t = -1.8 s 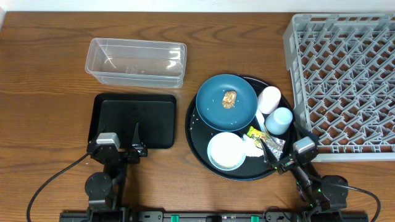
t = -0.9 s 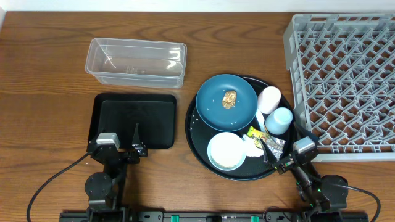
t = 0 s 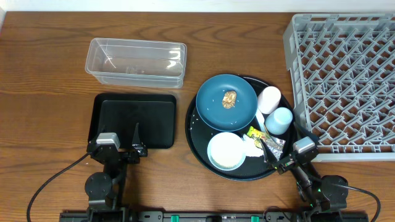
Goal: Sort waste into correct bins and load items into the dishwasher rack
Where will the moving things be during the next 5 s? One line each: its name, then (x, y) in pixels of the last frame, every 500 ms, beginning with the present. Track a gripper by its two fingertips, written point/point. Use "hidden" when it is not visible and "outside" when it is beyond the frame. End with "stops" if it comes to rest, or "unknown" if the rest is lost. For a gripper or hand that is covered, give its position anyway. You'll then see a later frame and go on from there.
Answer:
left gripper: (102, 125)/(138, 123) (102, 125)/(138, 123) (102, 125)/(138, 123) (102, 125)/(138, 123) (107, 124)/(142, 124) (122, 124)/(152, 129) (153, 132)/(171, 147) (147, 144)/(173, 153) (156, 149)/(185, 159) (190, 146)/(208, 163) (225, 148)/(231, 169)

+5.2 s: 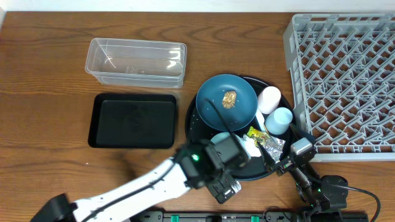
left gripper: (235, 157)/(236, 175) (235, 157)/(237, 173) (234, 154)/(237, 168) (233, 151)/(237, 165) (234, 153)/(240, 165) (235, 154)/(244, 164) (237, 155)/(245, 163) (238, 155)/(245, 161) (239, 155)/(244, 159) (239, 155)/(243, 159) (237, 152)/(241, 155)
right gripper: (257, 142)/(291, 123) (257, 142)/(291, 123) (257, 142)/(290, 122) (283, 133)/(319, 127) (325, 121)/(365, 138) (331, 126)/(369, 147) (333, 128)/(371, 150) stops

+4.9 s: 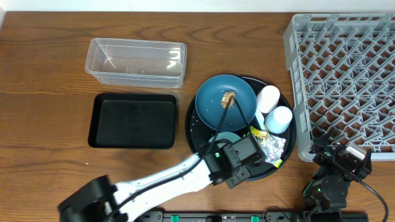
small light blue bowl: (226, 150) (214, 138) (181, 103) (158, 108) (156, 109) (155, 111) (153, 112) (146, 112) (143, 111) (142, 114) (144, 121)
left gripper: (239, 155)/(243, 158) (227, 141)/(231, 144) (187, 112)/(191, 115) (168, 106)/(172, 107) (162, 105)/(165, 107) (156, 105)/(158, 107) (150, 104)/(152, 107) (141, 102)/(143, 105) (138, 102)/(140, 105) (137, 105)/(140, 107) (140, 111)/(143, 114)

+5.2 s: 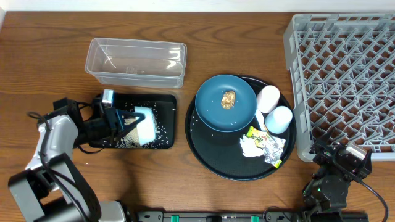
small light blue bowl: (145, 125) (169, 134) (194, 142) (218, 150) (221, 152) (225, 154) stops
left gripper: (143, 115)/(144, 117) (172, 128)/(175, 130) (201, 141)/(205, 143) (231, 154)/(235, 156) (232, 153)/(238, 157) (234, 152)/(240, 158) (230, 143)/(237, 153) (216, 112)/(218, 131) (246, 113)/(248, 129) (243, 112)/(251, 125) (242, 114)/(248, 123)

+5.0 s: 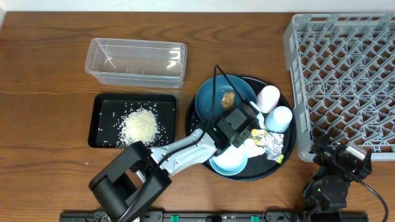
dark blue plate: (226, 103) (220, 104) (214, 105) (211, 103) (198, 99) (172, 100) (153, 102) (145, 106) (137, 110) (143, 108) (176, 100)
brown food scrap: (228, 100) (222, 99) (216, 98) (206, 101) (182, 106) (160, 113) (143, 119) (134, 123) (125, 127) (122, 126) hidden
left gripper: (242, 114)/(248, 123) (239, 117)/(243, 122) (236, 118)/(240, 121) (232, 116)/(235, 119) (214, 107)/(218, 111) (184, 95)/(187, 98) (160, 88)/(163, 90) (145, 88)/(148, 90) (130, 89)/(133, 91) (137, 91)/(139, 93) (181, 99)/(184, 101)

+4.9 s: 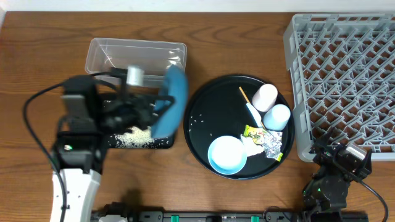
dark blue plate: (169, 102) (206, 89) (211, 96) (214, 103) (216, 103) (218, 105) stops
left gripper: (171, 98)/(174, 101) (220, 101)/(223, 104) (230, 109)/(233, 112) (232, 110)/(237, 120) (219, 118)/(221, 134) (127, 123)/(147, 126) (107, 123)/(126, 119) (105, 115)/(124, 125) (98, 112)/(113, 129) stops
right gripper: (333, 128)/(371, 150) (333, 128)/(371, 150) (333, 128)/(371, 150) (333, 128)/(371, 150) (333, 128)/(371, 150) (333, 128)/(371, 150) (333, 128)/(371, 150) (333, 128)/(371, 150) (333, 128)/(371, 150) (309, 133)/(340, 142) (279, 139)/(301, 132)

